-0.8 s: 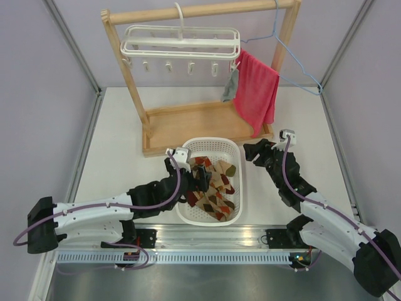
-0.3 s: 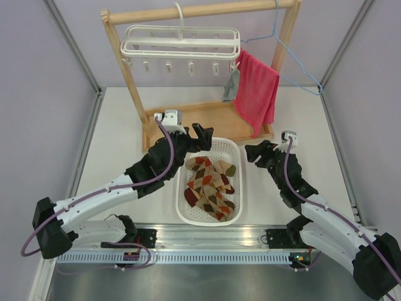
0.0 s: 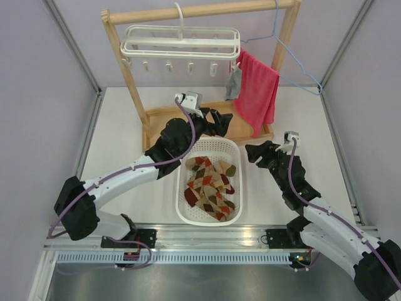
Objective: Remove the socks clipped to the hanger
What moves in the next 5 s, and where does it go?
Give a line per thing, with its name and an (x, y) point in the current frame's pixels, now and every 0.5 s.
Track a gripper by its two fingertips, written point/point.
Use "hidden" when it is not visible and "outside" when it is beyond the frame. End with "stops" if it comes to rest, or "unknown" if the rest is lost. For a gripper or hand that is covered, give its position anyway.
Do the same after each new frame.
grey sock: (233, 84) (232, 85) (234, 84) (236, 79) (232, 86) (234, 94) (230, 97) (227, 102) stops
robot's left gripper: (211, 108)/(231, 114) (220, 97)/(240, 104) (229, 94)/(241, 98) (235, 93)/(235, 93) (230, 100)/(230, 100) (232, 112)/(232, 112) (229, 116)/(229, 116) (225, 120)/(225, 120) stops
robot's right gripper: (246, 145)/(257, 147) (244, 145)/(254, 146) (239, 146)/(250, 147) (239, 145)/(249, 146) (239, 145)/(249, 146) (242, 148)/(253, 150) (244, 132)/(255, 133) (249, 88)/(263, 89) (228, 80)/(244, 80) (227, 74)/(245, 75) (224, 74)/(242, 75)

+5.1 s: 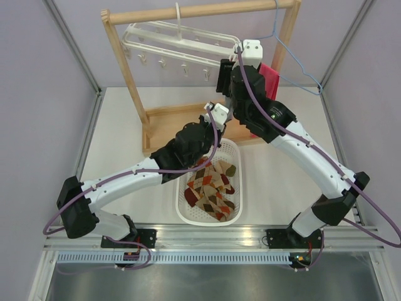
grey sock: (229, 102) hidden hidden hidden (215, 120) (204, 131) (199, 155) (205, 177) (212, 194) (217, 199) (217, 199)
robot's left gripper: (225, 121)/(225, 121) (225, 122)/(225, 122) (225, 122)/(225, 122) (222, 127)/(222, 127) (211, 137)/(211, 137) (202, 144)/(202, 144) (197, 159)/(197, 159) (203, 183)/(203, 183) (200, 189)/(214, 202) (187, 176)/(205, 186) (151, 150)/(171, 147)
robot's right gripper: (223, 73)/(241, 74) (222, 71)/(239, 72) (230, 69)/(234, 69) (231, 68)/(235, 69) (226, 74)/(234, 75) (229, 91)/(256, 92) (242, 124)/(266, 125) (248, 134)/(271, 136) (248, 134)/(270, 137) (250, 138)/(272, 141) (252, 143)/(274, 146)

